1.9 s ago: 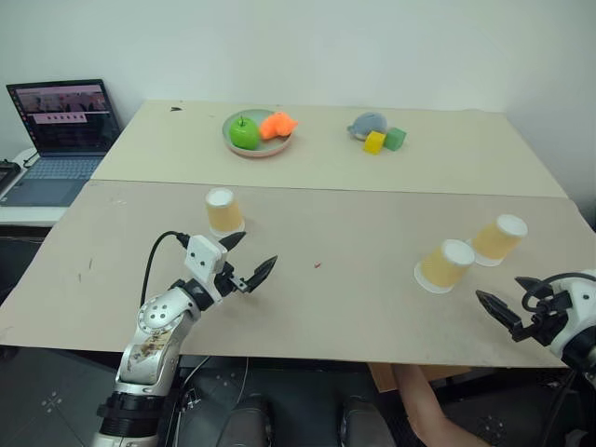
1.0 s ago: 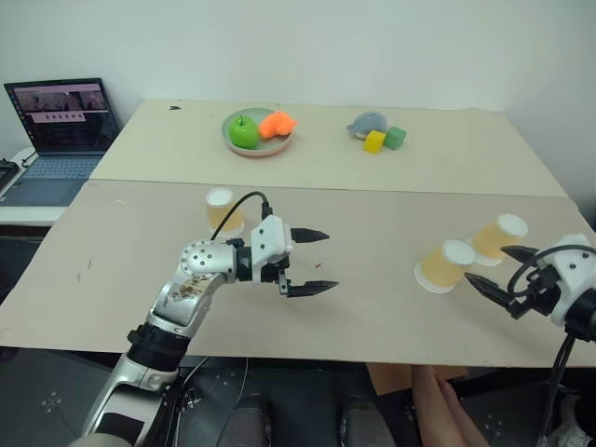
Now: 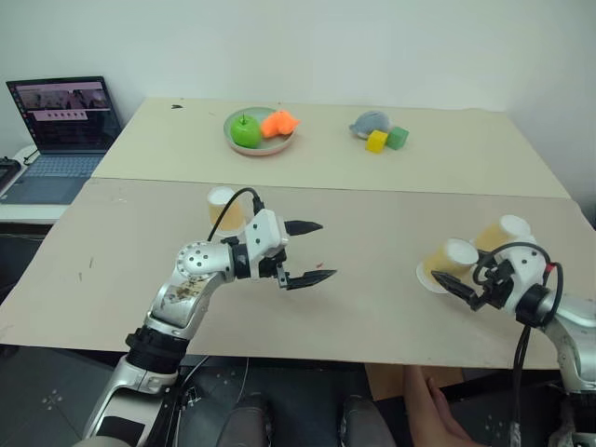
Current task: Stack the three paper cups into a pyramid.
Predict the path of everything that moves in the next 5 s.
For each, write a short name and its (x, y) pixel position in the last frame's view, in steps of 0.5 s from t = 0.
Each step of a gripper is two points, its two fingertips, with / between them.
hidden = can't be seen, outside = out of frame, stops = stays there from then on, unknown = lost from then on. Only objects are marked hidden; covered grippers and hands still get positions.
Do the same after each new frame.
yellow paper cup: (445, 266) (447, 265) (448, 264) (409, 255) (370, 246) (317, 232) (297, 235) stops
left gripper: (323, 226)/(337, 271) (318, 229)/(332, 271) (314, 231)/(329, 272) (294, 239)/(307, 281) (274, 247)/(286, 291) (255, 247)/(269, 290) (247, 243)/(266, 285) (256, 239)/(275, 281) (278, 242)/(291, 287) (301, 247)/(308, 295) (325, 252)/(325, 303)
right gripper: (431, 271)/(466, 249) (433, 260)/(465, 239) (436, 250)/(466, 233) (399, 243)/(422, 223) (361, 235)/(378, 213) (309, 223)/(318, 197) (288, 229)/(293, 202) (305, 211)/(316, 183) (367, 215)/(390, 194) (440, 226)/(474, 215) (512, 237)/(559, 236)

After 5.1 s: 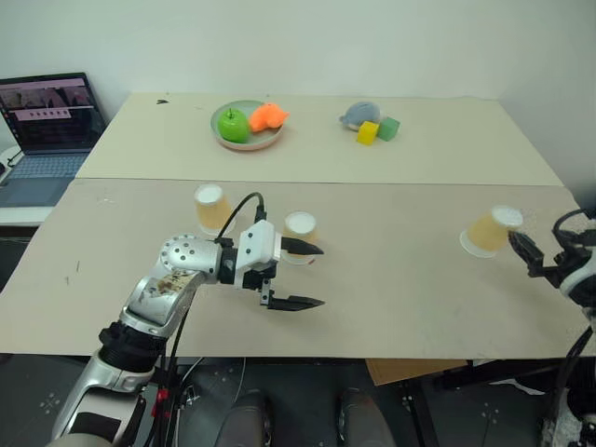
yellow paper cup: (492, 231) (492, 231) (492, 231) (471, 231) (418, 232) (365, 233) (356, 237) (344, 241) stops
left gripper: (325, 252)/(325, 303) (328, 244)/(332, 293) (331, 236)/(340, 283) (315, 228)/(330, 271) (277, 213)/(302, 248) (240, 198)/(273, 226) (243, 197)/(275, 224) (247, 194)/(279, 221) (249, 192)/(281, 218) (248, 187)/(282, 209) (205, 211)/(243, 214)
right gripper: (508, 231)/(553, 230) (499, 224)/(542, 224) (489, 218)/(530, 218) (464, 217)/(499, 214) (411, 224)/(437, 210) (359, 231)/(374, 206) (350, 236)/(365, 211) (338, 240)/(353, 217) (341, 240)/(356, 217) (379, 233)/(394, 212) (391, 240)/(404, 216)

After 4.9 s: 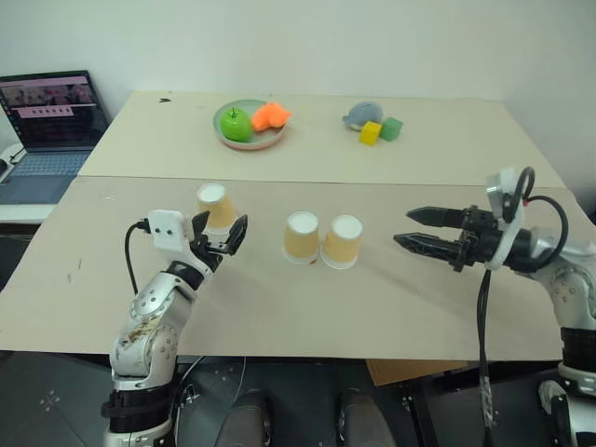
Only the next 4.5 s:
yellow paper cup: (217, 209) (223, 207) (223, 206) (227, 205) (235, 193) (257, 147) (292, 170) (327, 194) (336, 203) (337, 208)
left gripper: (209, 210)/(247, 214) (193, 212)/(229, 211) (194, 198)/(228, 197) (207, 189)/(244, 188) (217, 174)/(247, 174) (239, 122)/(271, 128) (282, 142)/(307, 156) (325, 163)/(344, 183) (334, 169)/(352, 196) (336, 165)/(355, 197)
right gripper: (393, 237)/(406, 214) (382, 252)/(395, 225) (381, 252)/(396, 225) (382, 255)/(397, 228) (386, 253)/(402, 227) (389, 252)/(406, 226) (400, 259)/(419, 231) (412, 266)/(432, 237) stops

